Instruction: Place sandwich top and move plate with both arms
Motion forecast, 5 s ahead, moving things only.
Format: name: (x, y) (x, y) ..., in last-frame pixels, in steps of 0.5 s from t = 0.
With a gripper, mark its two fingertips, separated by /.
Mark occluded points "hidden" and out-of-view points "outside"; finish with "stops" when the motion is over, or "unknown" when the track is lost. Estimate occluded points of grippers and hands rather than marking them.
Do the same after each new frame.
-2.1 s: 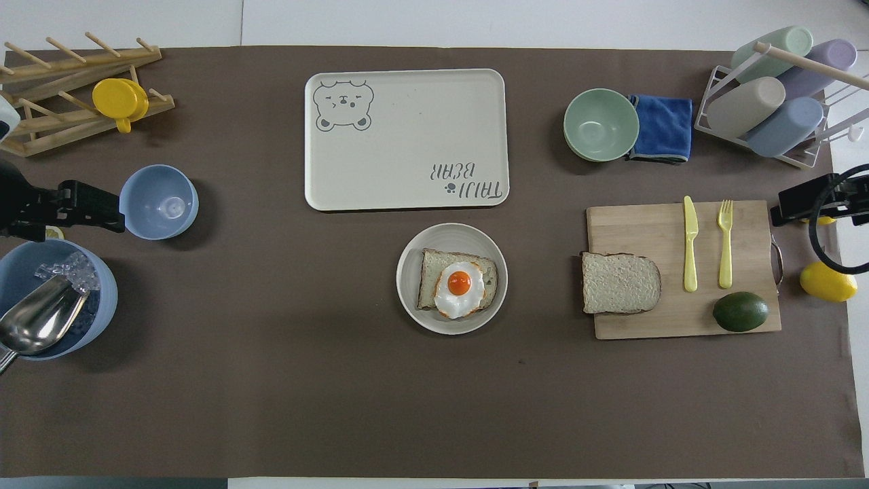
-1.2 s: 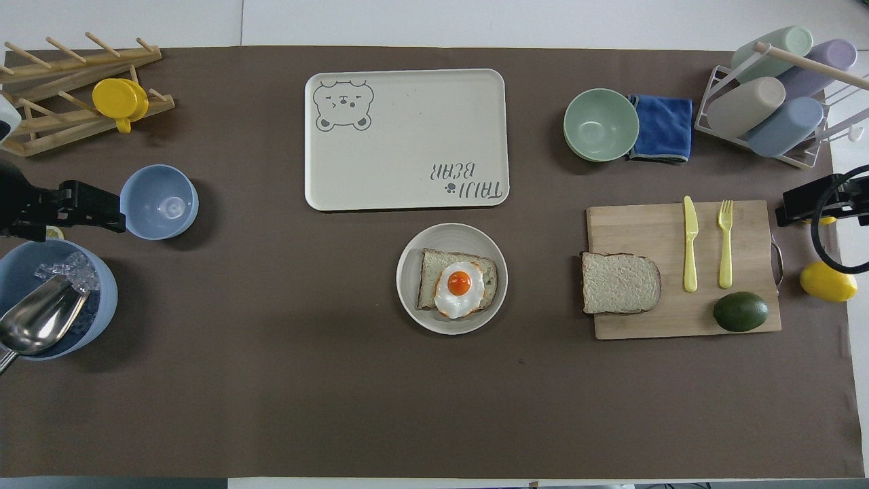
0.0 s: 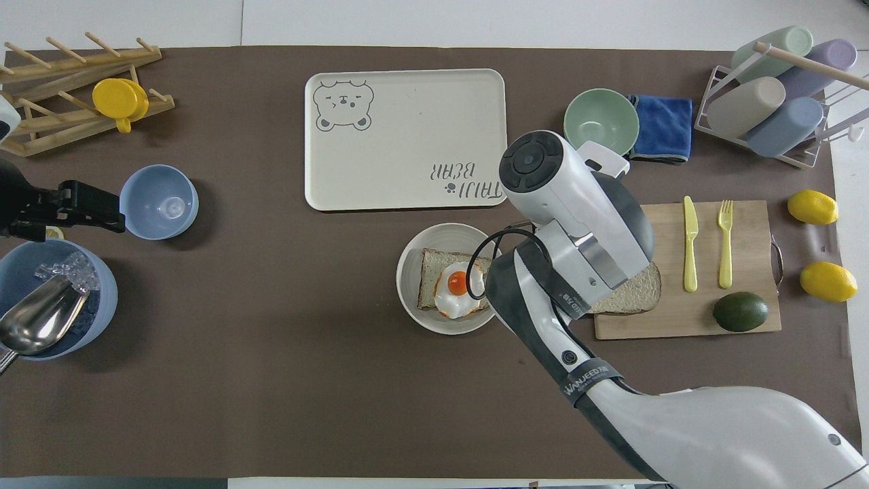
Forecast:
plain bread slice: (621, 283) (621, 283) (621, 283) (621, 283) hidden hidden (512, 281) (487, 276) (464, 273) stops
robot's right gripper: (621, 233)/(567, 243) (616, 257)/(567, 263) (608, 270)/(567, 274) (603, 276)/(576, 278) (596, 277)/(589, 278) (617, 271)/(612, 272) (553, 281)/(549, 281) (448, 273)/(445, 273) (441, 268)/(438, 268) (441, 274)/(438, 274) (450, 266)/(424, 265)

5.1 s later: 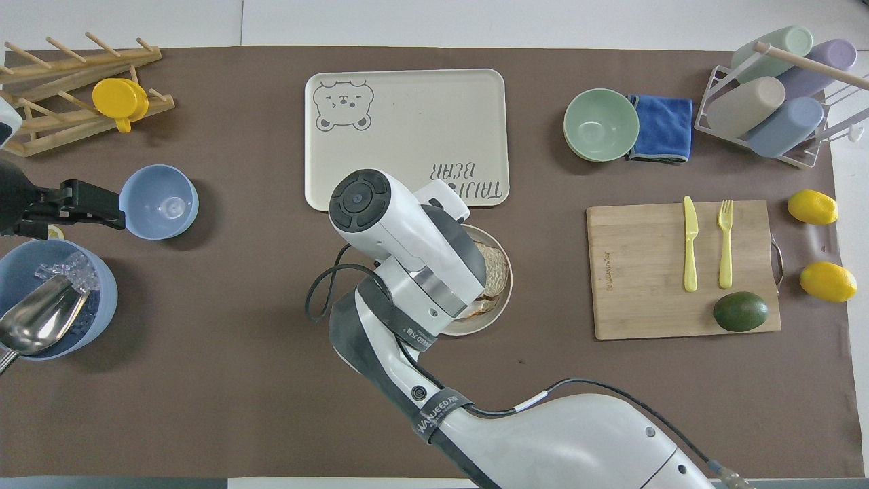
plain bread slice: (466, 270) (466, 268) (466, 268) (466, 268) (466, 268) (466, 268) (466, 268) (463, 258) (454, 237) (429, 189) (412, 143)
round white plate: (456, 280) (456, 280) (456, 280) (456, 280) (456, 280) (456, 280) (456, 280) (454, 272) (447, 255) (422, 209) (409, 162)
bread slice with egg topping: (460, 284) (460, 284) (460, 284) (460, 284) (460, 284) (460, 284) (460, 284) (460, 276) (453, 259) (429, 213) (416, 168)
fried egg: (463, 291) (463, 291) (463, 291) (463, 291) (463, 291) (463, 291) (463, 291) (463, 284) (457, 267) (434, 220) (421, 174)
robot's left gripper: (115, 219)/(42, 230) (149, 219)/(84, 231) (280, 221)/(226, 229) (364, 228)/(317, 234) (402, 255)/(356, 258) (418, 262)/(375, 265) (416, 265)/(385, 267) (408, 267)/(405, 267) (398, 258)/(395, 258) (369, 214)/(366, 214) (365, 166)/(362, 167)
robot's right gripper: (455, 265)/(422, 263) (479, 236)/(425, 230) (645, 194)/(576, 190) (789, 203)/(713, 202) (836, 214)/(759, 217) outside/(796, 230) (863, 221)/(788, 222) (856, 219)/(783, 223) (851, 219)/(779, 223) outside/(792, 199) outside/(793, 198)

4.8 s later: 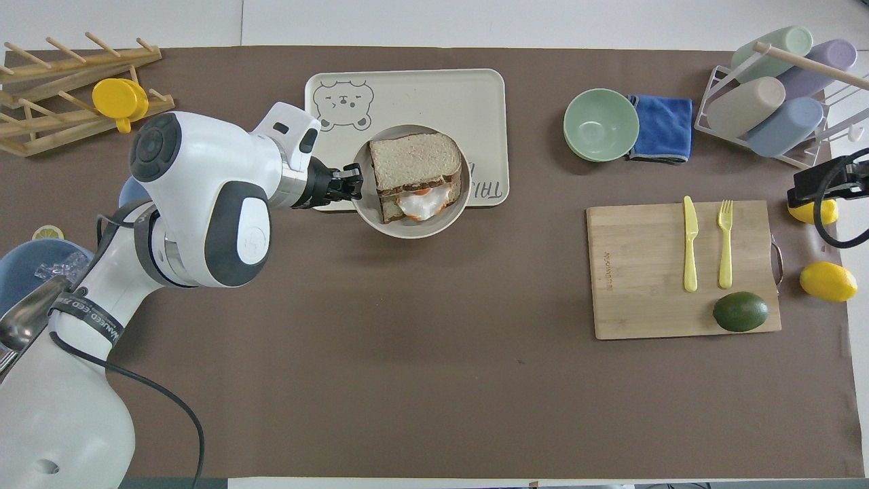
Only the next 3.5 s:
plain bread slice: (414, 162) (410, 124) (399, 117) stops
round white plate: (410, 182) (408, 141) (399, 135) stops
bread slice with egg topping: (417, 187) (414, 147) (405, 140) (406, 145) stops
fried egg: (422, 194) (420, 152) (410, 144) (411, 149) stops
robot's left gripper: (357, 189)/(354, 190) (360, 152)/(358, 153) (350, 146)/(348, 147) (356, 153)/(350, 156) (364, 151)/(328, 168) (299, 146)/(253, 166) (231, 163)/(173, 181) (157, 197)/(91, 211)
robot's right gripper: outside/(795, 198) outside/(796, 194) outside/(796, 193) (864, 194)/(788, 194) (864, 194)/(788, 194) (866, 210)/(790, 210) outside/(792, 219) outside/(793, 219)

